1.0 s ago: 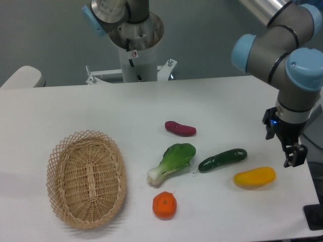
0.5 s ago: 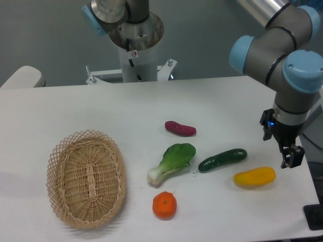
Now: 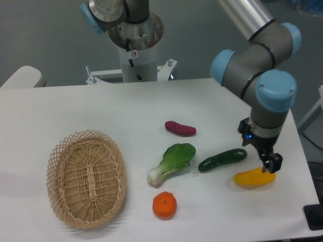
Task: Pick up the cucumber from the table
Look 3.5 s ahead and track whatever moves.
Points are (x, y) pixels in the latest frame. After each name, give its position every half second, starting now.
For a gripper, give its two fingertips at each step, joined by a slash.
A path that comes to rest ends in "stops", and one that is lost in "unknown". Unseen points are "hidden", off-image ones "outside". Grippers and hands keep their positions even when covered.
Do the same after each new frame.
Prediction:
dark green cucumber: (223, 159) (223, 159) (223, 159) (223, 159) (223, 160) (227, 162) (230, 169) (227, 167)
gripper: (263, 171)/(245, 147) (247, 171)/(230, 149) (231, 172)/(216, 149) (227, 169)/(213, 147) (223, 166)/(215, 153) (226, 163)/(224, 160) (229, 171)/(227, 168) (225, 167)/(223, 165)

